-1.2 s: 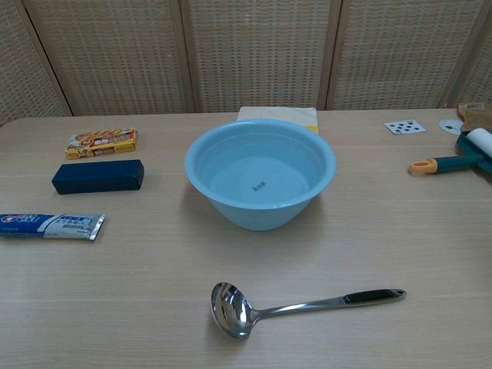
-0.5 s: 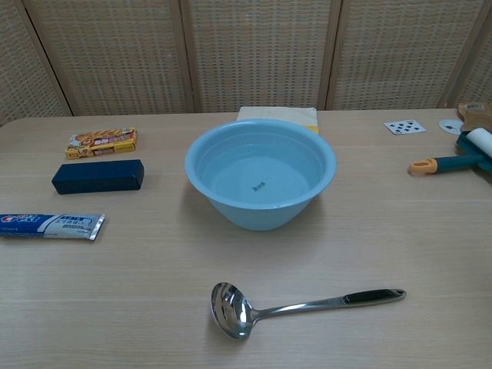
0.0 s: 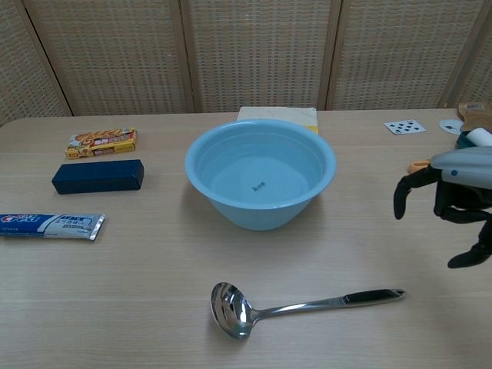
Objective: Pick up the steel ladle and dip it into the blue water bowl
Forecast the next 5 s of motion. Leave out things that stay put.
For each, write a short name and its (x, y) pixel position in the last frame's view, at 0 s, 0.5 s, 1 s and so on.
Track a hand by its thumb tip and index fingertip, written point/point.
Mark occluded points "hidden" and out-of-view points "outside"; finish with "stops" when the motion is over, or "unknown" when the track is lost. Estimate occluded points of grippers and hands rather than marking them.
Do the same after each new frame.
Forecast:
steel ladle: (294, 308) (294, 308) (294, 308) (294, 308) (294, 310) (295, 311) (302, 301) (315, 270) (315, 229) (295, 162) (295, 147)
five-fingered robot hand: (450, 264)/(399, 217) (390, 288)/(364, 259) (372, 304)/(353, 283) (363, 310)/(346, 290) (362, 308)/(350, 293) (364, 305)/(355, 292) (377, 288)/(367, 274) (399, 258)/(389, 244) (408, 218)/(397, 203) (384, 149)/(376, 136) (363, 131)/(356, 121)

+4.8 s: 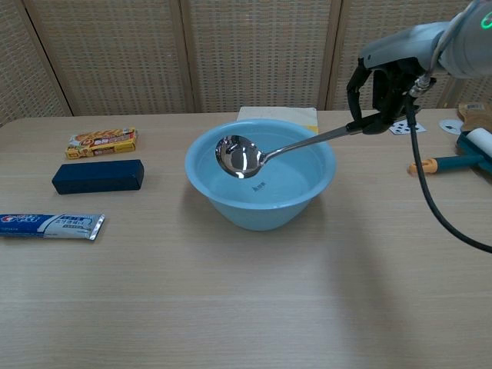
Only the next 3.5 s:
steel ladle: (292, 147) (302, 148) (312, 156) (309, 165) (304, 169) (304, 164) (306, 144) (312, 128)
five-fingered robot hand: (364, 131)/(359, 121) (359, 129)/(351, 119) (364, 128)/(357, 120) (359, 140)/(352, 131) (354, 150)/(348, 141) (354, 142)/(348, 134) (357, 124)/(352, 115) (364, 107)/(359, 99)

